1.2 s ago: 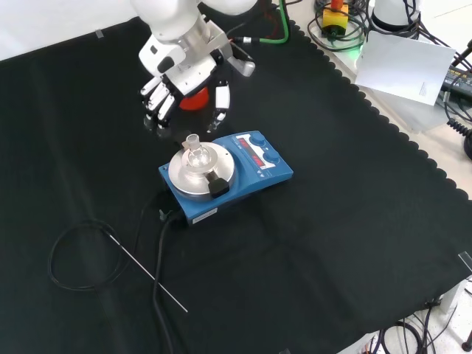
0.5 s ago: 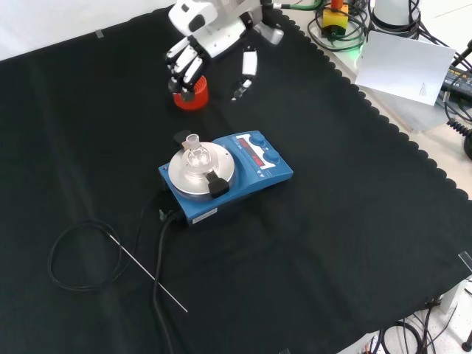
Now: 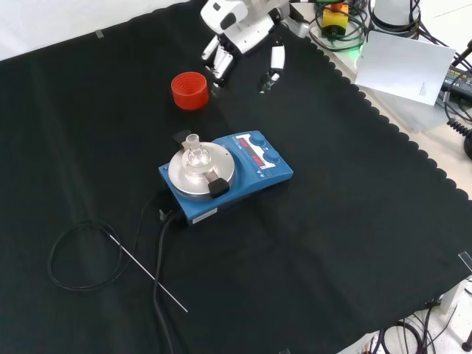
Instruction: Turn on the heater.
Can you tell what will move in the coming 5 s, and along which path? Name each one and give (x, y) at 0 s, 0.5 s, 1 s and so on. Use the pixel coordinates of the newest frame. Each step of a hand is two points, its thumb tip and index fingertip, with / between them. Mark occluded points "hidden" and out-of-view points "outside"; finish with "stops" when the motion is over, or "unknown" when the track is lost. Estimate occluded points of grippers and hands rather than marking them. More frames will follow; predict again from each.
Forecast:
white five-fingered robot hand: (262, 92)/(215, 94) (280, 100)/(237, 105) (285, 100)/(248, 113) (293, 108)/(257, 125) (308, 119)/(271, 140) (310, 123)/(273, 146) (308, 124)/(271, 149) (308, 127)/(272, 152) (310, 128)/(273, 154) (306, 125)/(270, 152) (306, 126)/(270, 152)

